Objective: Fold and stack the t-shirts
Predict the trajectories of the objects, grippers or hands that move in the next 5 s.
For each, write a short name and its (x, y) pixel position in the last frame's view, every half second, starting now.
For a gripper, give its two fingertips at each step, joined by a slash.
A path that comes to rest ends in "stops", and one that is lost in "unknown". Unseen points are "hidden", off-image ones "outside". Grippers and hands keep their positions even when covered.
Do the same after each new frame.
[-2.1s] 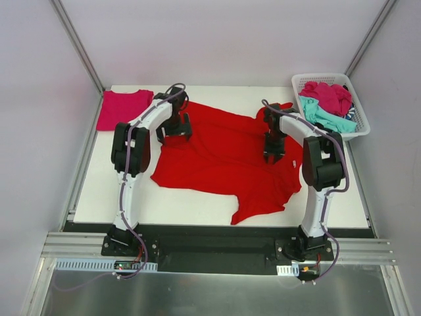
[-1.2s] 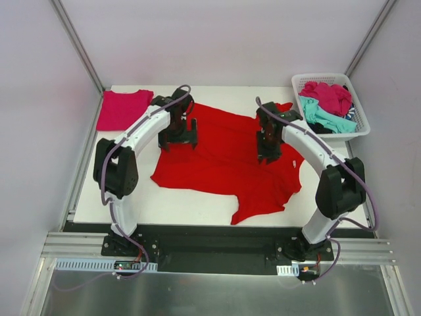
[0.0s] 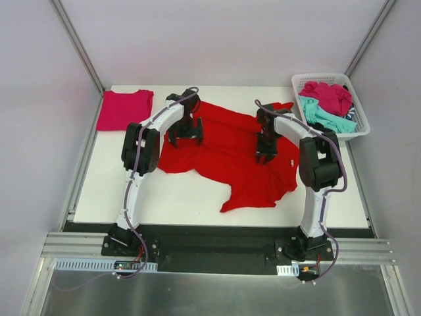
robot's left gripper: (177, 147)/(197, 145) (166, 156)/(188, 154) (145, 145)/(170, 138) (137, 135)/(160, 127) stops
robot's right gripper: (259, 163)/(264, 163) (252, 169)/(257, 169) (251, 203)/(256, 201) (230, 214)/(235, 211) (234, 212)/(239, 209) (237, 202)/(241, 199) (240, 199)/(240, 199) (237, 196)/(237, 196) (243, 198)/(243, 198) (228, 183)/(228, 183) (233, 179)/(233, 179)

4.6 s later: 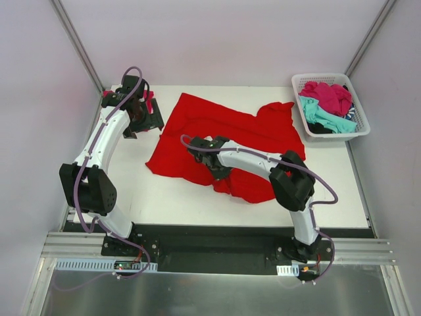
red t-shirt: (232, 148) (231, 149) (230, 152) (229, 158) stops
robot's left gripper: (136, 136)/(160, 129) (137, 136)/(160, 129) (137, 136)/(161, 129) (137, 137)/(160, 130) (137, 137)/(160, 130) (142, 141)/(166, 136) (169, 146)/(191, 148) (174, 139)/(196, 142) (175, 140)/(196, 142) (173, 141)/(194, 142) (170, 141)/(191, 142)
robot's right gripper: (227, 176)/(227, 176) (233, 176)/(233, 176) (230, 197)/(230, 197) (229, 209)/(230, 208) (230, 206)/(232, 204) (231, 221)/(233, 219) (253, 184)/(255, 183) (262, 164)/(263, 164) (262, 184)/(264, 184) (241, 198)/(243, 197) (238, 207)/(239, 206)

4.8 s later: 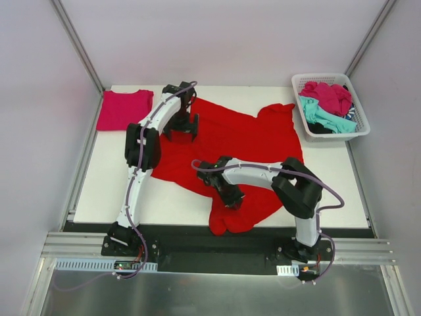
robot's left gripper: (171, 140)/(192, 142) (167, 145)/(187, 146) (159, 149)/(180, 150) (156, 152)/(177, 152) (154, 134)/(178, 133) (147, 142)/(172, 139) stops
robot's right gripper: (237, 208)/(239, 207) (253, 202)/(255, 202) (261, 198)/(263, 198) (266, 196)/(267, 196) (253, 195)/(255, 195) (261, 217)/(275, 212) (270, 226)/(279, 222) (253, 225)/(260, 220) (255, 224)/(261, 220) (257, 223)/(260, 221) (255, 220)/(257, 218)

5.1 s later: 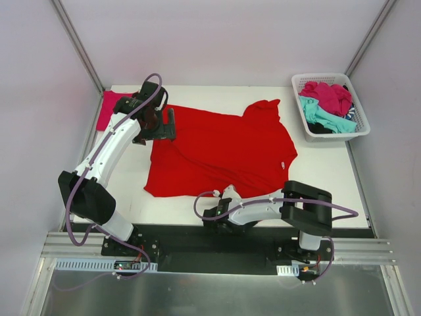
robot's left gripper: (146, 142)/(171, 140) (145, 143)/(170, 140) (145, 143)/(170, 141) (145, 143)/(170, 141) (145, 143)/(170, 141) (145, 145)/(170, 144) (144, 149)/(169, 147) (144, 150)/(169, 148) (145, 151)/(170, 149) (145, 154)/(170, 153) (145, 155)/(170, 154)
robot's right gripper: (256, 219)/(256, 219) (252, 214)/(252, 214) (265, 197)/(265, 197) (252, 192)/(252, 192) (247, 186)/(251, 184) (255, 196)/(259, 193) (269, 206)/(278, 200) (257, 213)/(265, 210) (250, 203)/(256, 202) (256, 199)/(263, 199) (265, 202)/(271, 203)

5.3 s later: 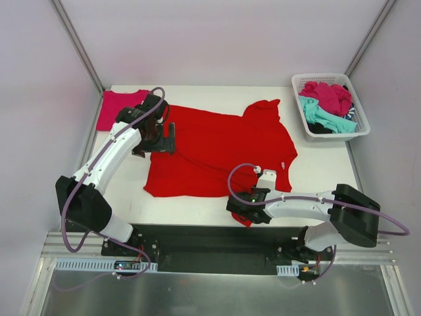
robot's left gripper: (145, 155)/(170, 154) (145, 155)/(170, 154) (145, 155)/(170, 154) (145, 156)/(170, 155) (145, 156)/(170, 155) (145, 156)/(170, 155) (145, 156)/(170, 155) (145, 163)/(170, 161) (152, 174)/(177, 173) (144, 186)/(168, 181) (150, 192)/(171, 187)
robot's right gripper: (262, 202)/(268, 203) (261, 202)/(265, 203) (255, 202)/(260, 203) (261, 203)/(266, 203) (264, 204)/(269, 205) (261, 203)/(266, 204) (263, 204)/(264, 204) (251, 193)/(251, 193) (262, 183)/(262, 183) (270, 183)/(270, 183) (277, 183)/(277, 183)

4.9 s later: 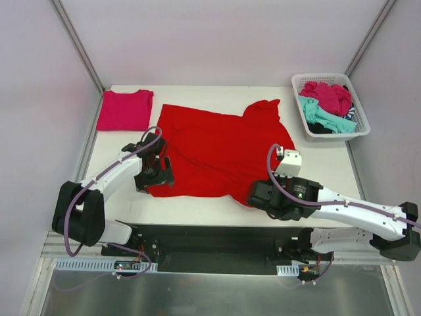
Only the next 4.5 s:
robot's left gripper: (149, 191)/(170, 186) (145, 190)/(164, 183) (145, 190)/(159, 183) (144, 199)/(157, 192) (149, 190)/(155, 186) (156, 188)/(157, 188) (156, 182)/(157, 182) (153, 176)/(153, 176) (143, 173)/(144, 172) (142, 179)/(142, 178)
robot's right gripper: (276, 183)/(276, 183) (279, 182)/(279, 182) (283, 182)/(283, 182) (284, 182)/(284, 182) (286, 182)/(286, 182) (286, 183)/(286, 183) (288, 184)/(288, 184) (292, 186)/(292, 186) (292, 188)/(292, 188) (300, 192)/(300, 192)

